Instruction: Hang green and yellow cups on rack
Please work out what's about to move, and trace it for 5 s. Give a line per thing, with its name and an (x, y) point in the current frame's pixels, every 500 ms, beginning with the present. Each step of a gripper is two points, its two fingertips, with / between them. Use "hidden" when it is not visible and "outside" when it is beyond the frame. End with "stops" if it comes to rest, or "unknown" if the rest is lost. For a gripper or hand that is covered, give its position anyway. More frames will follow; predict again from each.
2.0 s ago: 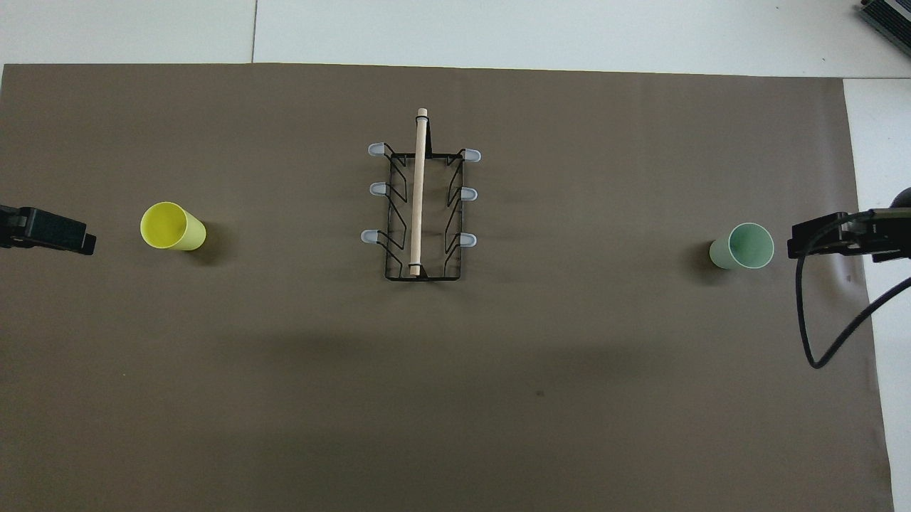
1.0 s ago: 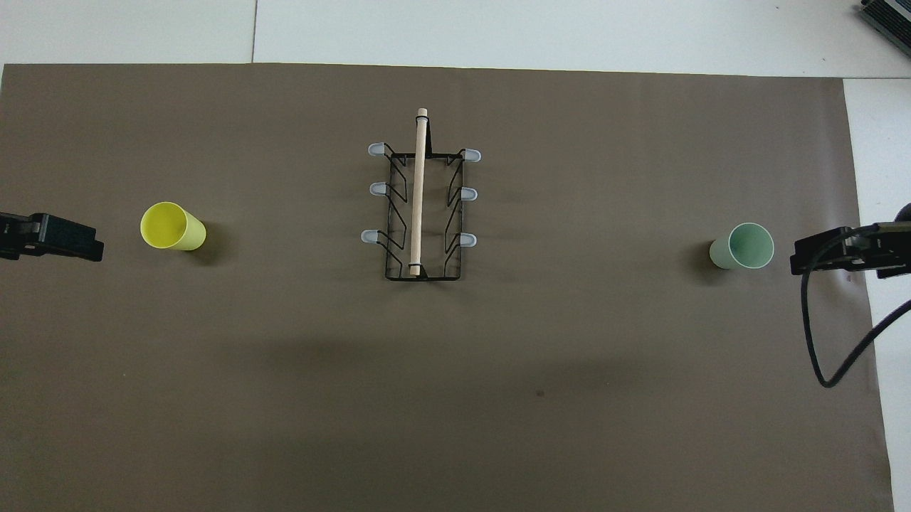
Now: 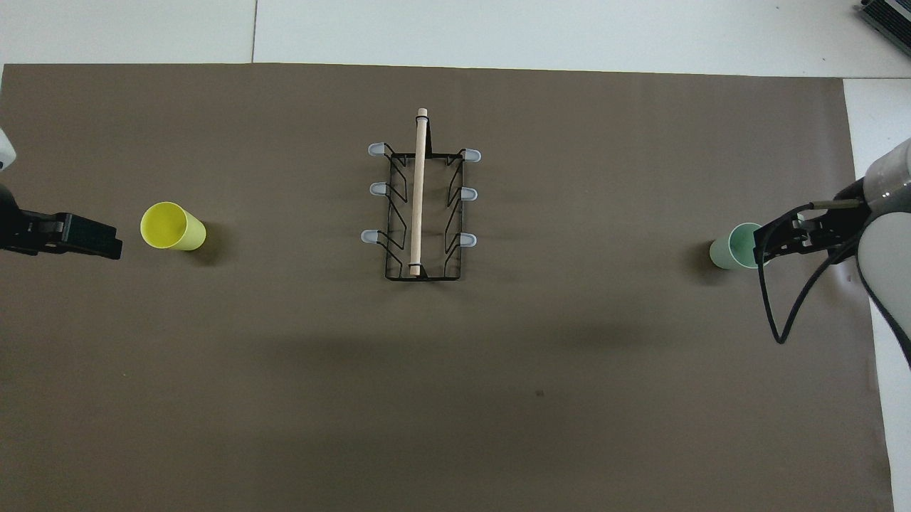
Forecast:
green cup: (743, 247) (743, 247) hidden (743, 247) (743, 247) (743, 247) (743, 247) (750, 251) (751, 231) hidden (651, 186)
robot's left gripper: (112, 249)/(34, 246) (100, 244)/(22, 243) (93, 225)/(13, 225) (100, 170)/(33, 194) (107, 153)/(60, 199) (108, 142)/(80, 195) (104, 149)/(103, 201) (124, 191)/(129, 238) (138, 213)/(147, 261) (154, 217)/(170, 262) (175, 210)/(193, 255)
robot's right gripper: (831, 257)/(761, 256) (790, 214)/(729, 232) (751, 223)/(715, 267) (702, 221)/(703, 274) (705, 229)/(717, 278) (716, 229)/(732, 277) (728, 226)/(744, 272) (740, 232)/(749, 266) (740, 211)/(735, 249) (715, 185)/(694, 225) (665, 172)/(637, 208)

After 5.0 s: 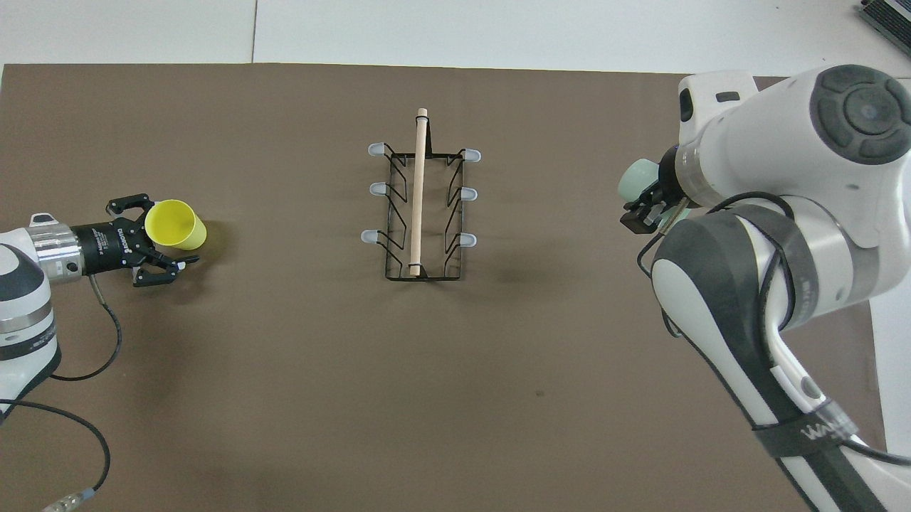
yellow cup: (175, 225) (184, 225) (182, 200) (169, 172) (197, 175) (215, 176) (241, 169) (275, 172) (300, 179) (317, 201) (327, 218)
green cup: (651, 186) (606, 158) (576, 159) (531, 183) (485, 212) (474, 218) (471, 219) (463, 220) (457, 221) (456, 225) (460, 232)
robot's left gripper: (176, 209)/(194, 255) (190, 208)/(205, 252) (188, 180)/(200, 216) (168, 140)/(174, 182) (203, 144)/(194, 183) (225, 144)/(201, 178) (249, 143)/(213, 169) (287, 146)/(247, 167) (314, 154)/(279, 179) (334, 181)/(302, 208) (334, 190)/(305, 218)
robot's right gripper: (662, 172)/(634, 208) (612, 147)/(581, 175) (573, 137)/(548, 167) (525, 160)/(499, 192) (480, 188)/(453, 222) (473, 191)/(446, 228) (471, 194)/(445, 231) (458, 196)/(430, 233) (460, 196)/(433, 231) (456, 200)/(430, 234) (467, 193)/(431, 239)

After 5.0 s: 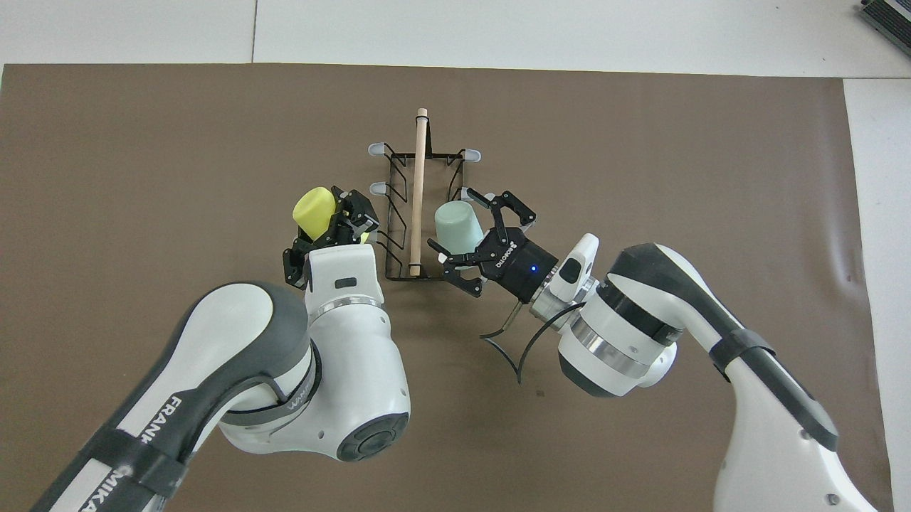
yellow cup: (326, 218) (337, 225) (354, 230) (364, 233) (372, 236) (377, 239) stops
robot's left gripper: (335, 190)/(305, 218) (346, 197)/(318, 223) (369, 205)/(339, 229) (371, 205)/(342, 229) (390, 206)/(350, 236) (399, 200)/(354, 230) (380, 177)/(329, 201) (349, 149)/(295, 171) (313, 94)/(267, 133) (279, 80)/(225, 116) (255, 84)/(190, 106)
robot's right gripper: (466, 193)/(431, 239) (487, 173)/(446, 220) (565, 143)/(517, 197) (629, 120)/(590, 181) (661, 134)/(640, 197) (714, 161)/(685, 219) (770, 169)/(718, 215) (820, 191)/(747, 215) (842, 237)/(761, 233) (843, 247)/(766, 237) (847, 253)/(769, 242)

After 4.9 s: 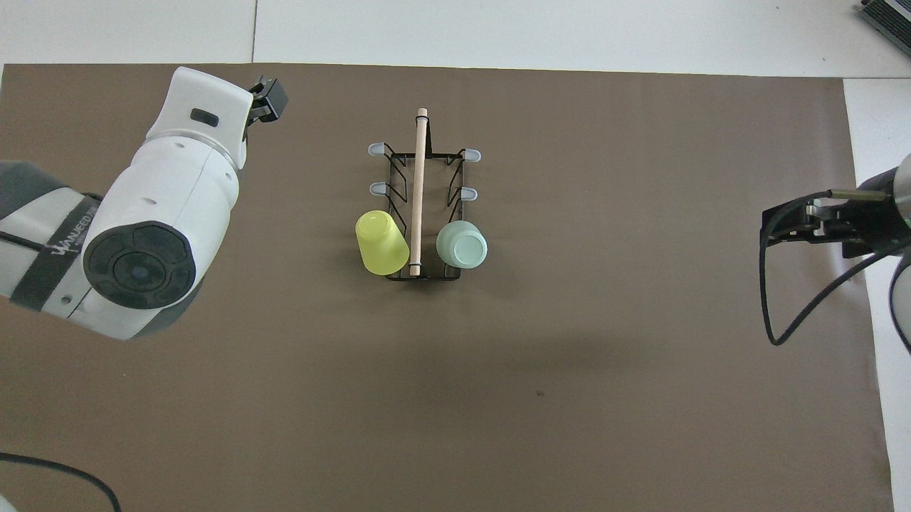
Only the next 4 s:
robot's left gripper: (260, 83)/(197, 107) (213, 92)/(142, 106) (163, 139)/(82, 139) (151, 178)/(74, 172) (143, 216)/(70, 210) (125, 231)/(52, 221) (130, 236)/(57, 224) (127, 244)/(53, 233) (130, 244)/(56, 237)
robot's right gripper: (844, 249)/(767, 238) (860, 256)/(782, 246) (850, 265)/(771, 261) (875, 273)/(796, 265) stops

